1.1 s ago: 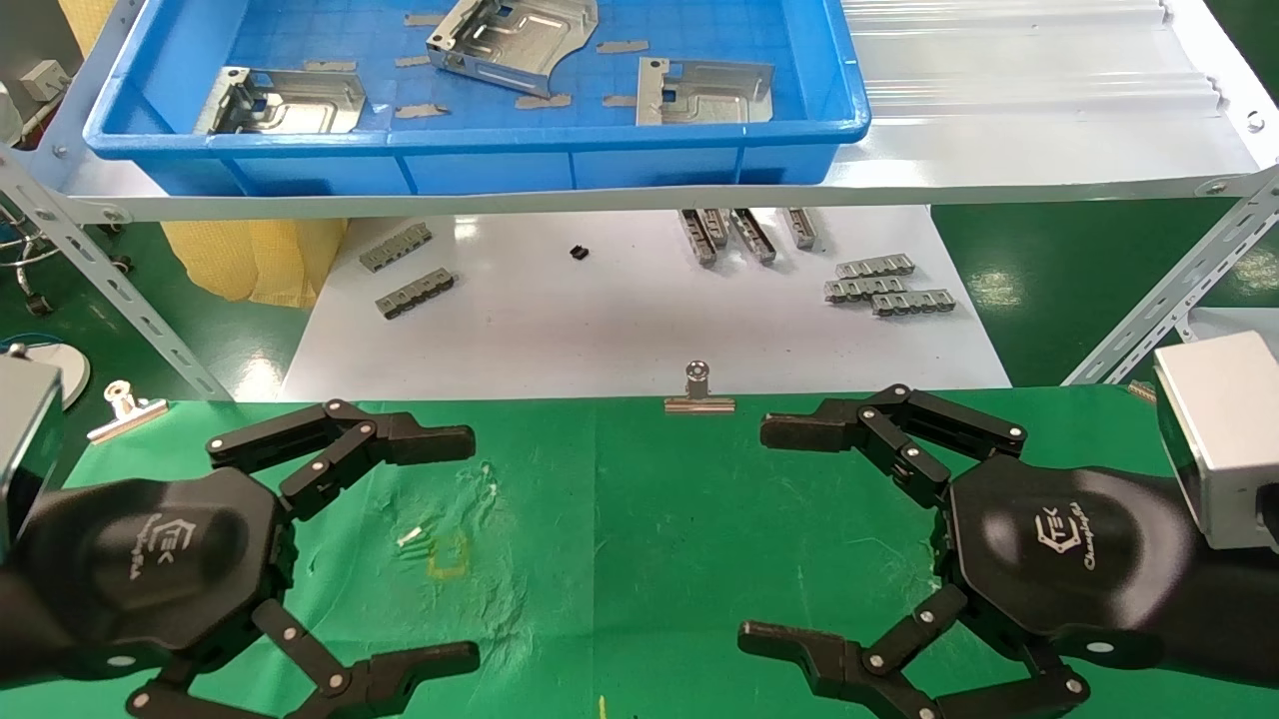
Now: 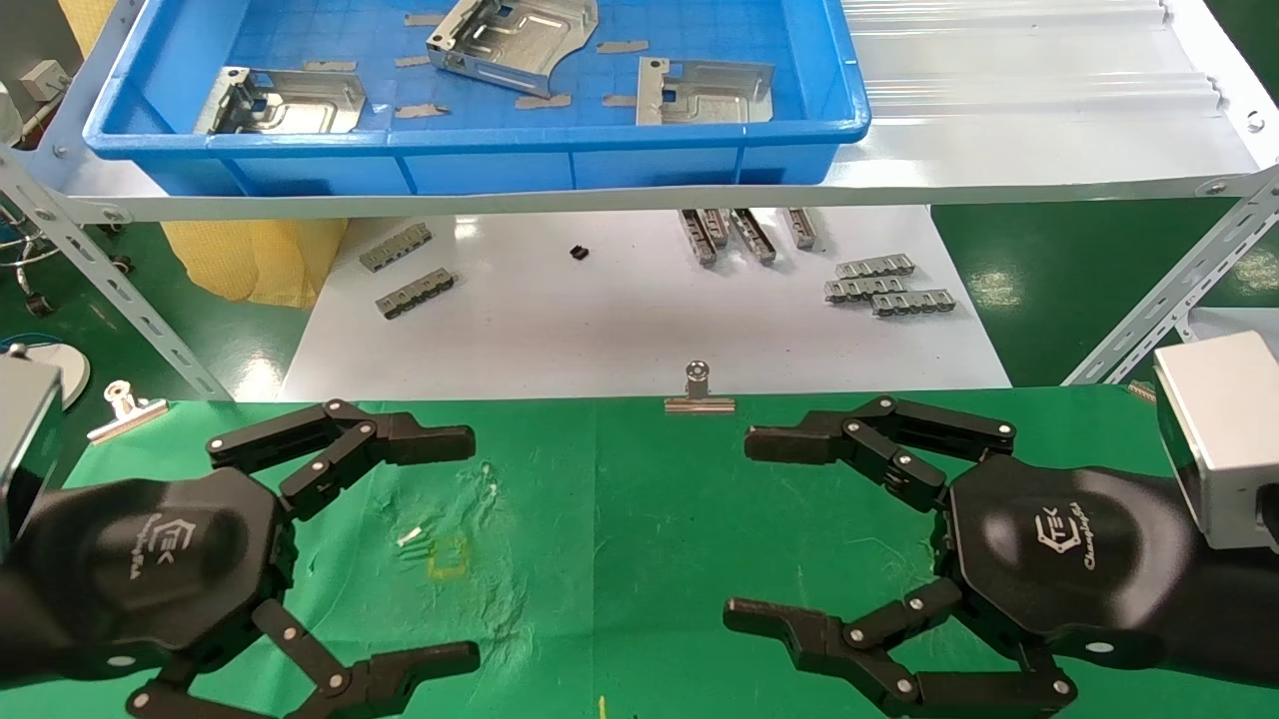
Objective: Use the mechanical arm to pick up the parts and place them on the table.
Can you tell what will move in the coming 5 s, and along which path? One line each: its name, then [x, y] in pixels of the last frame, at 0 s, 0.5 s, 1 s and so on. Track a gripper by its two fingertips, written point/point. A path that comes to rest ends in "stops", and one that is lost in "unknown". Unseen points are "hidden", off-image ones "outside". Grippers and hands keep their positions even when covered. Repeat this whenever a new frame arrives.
stamped metal bracket: [512, 34] [512, 34] [512, 34] [512, 34] [512, 34] [512, 34] [512, 36] [502, 63] [479, 125] [456, 187] [427, 441]
robot's left gripper: [480, 617]/[473, 444] [480, 617]/[473, 444] [482, 567]/[470, 401] [490, 119]/[434, 36] outside [502, 15]/outside [495, 14]/outside outside outside [437, 94]/[430, 78] [426, 398]/[425, 382]
robot's right gripper: [814, 594]/[815, 456] [796, 558]/[798, 480] [789, 528]/[790, 506] [789, 521]/[789, 513] [789, 521]/[789, 513] [789, 528]/[790, 505] [796, 560]/[799, 479] [814, 595]/[816, 455] [824, 608]/[823, 448] stops

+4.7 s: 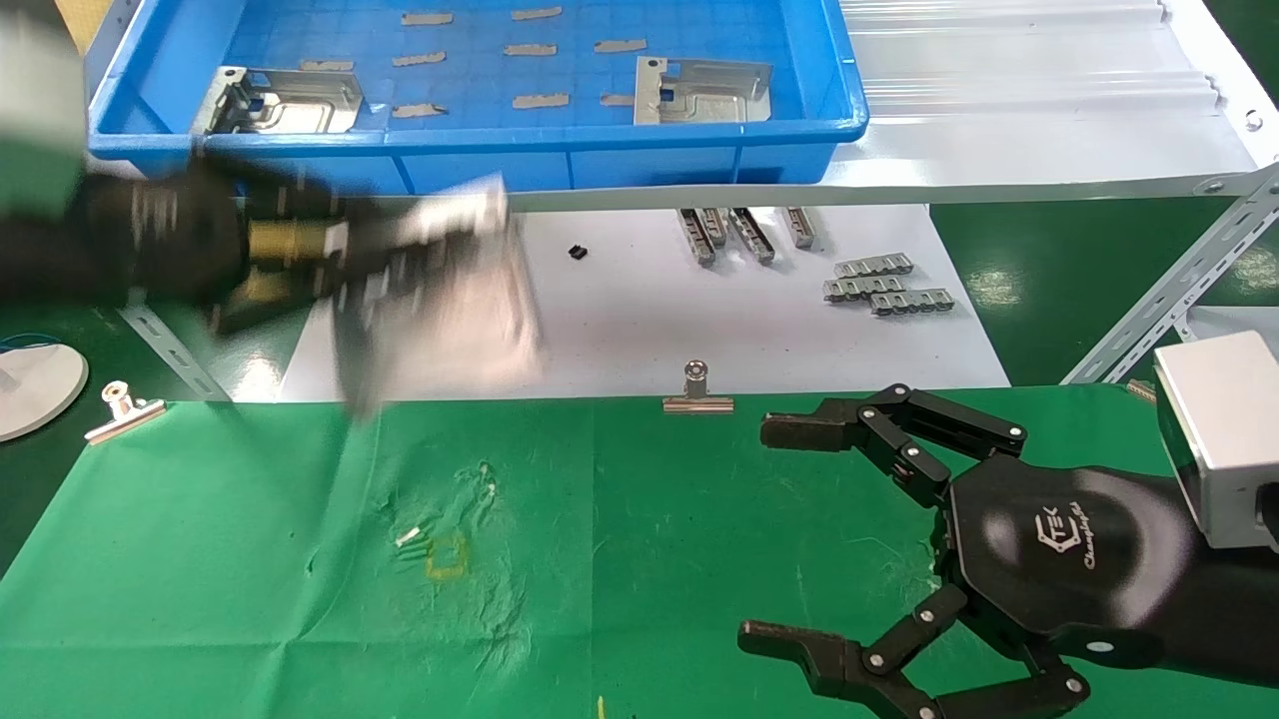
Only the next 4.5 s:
stamped metal bracket: [436, 296] [422, 537] [444, 559] stops
robot's left gripper: [422, 223]/[417, 206] [431, 461]/[430, 446] [448, 500]/[448, 486] [461, 511]/[460, 482] [452, 495]/[437, 438] [459, 495]/[437, 413] [468, 483]/[443, 389] [472, 495]/[449, 384] [477, 564]/[463, 416] [481, 643]/[476, 459]

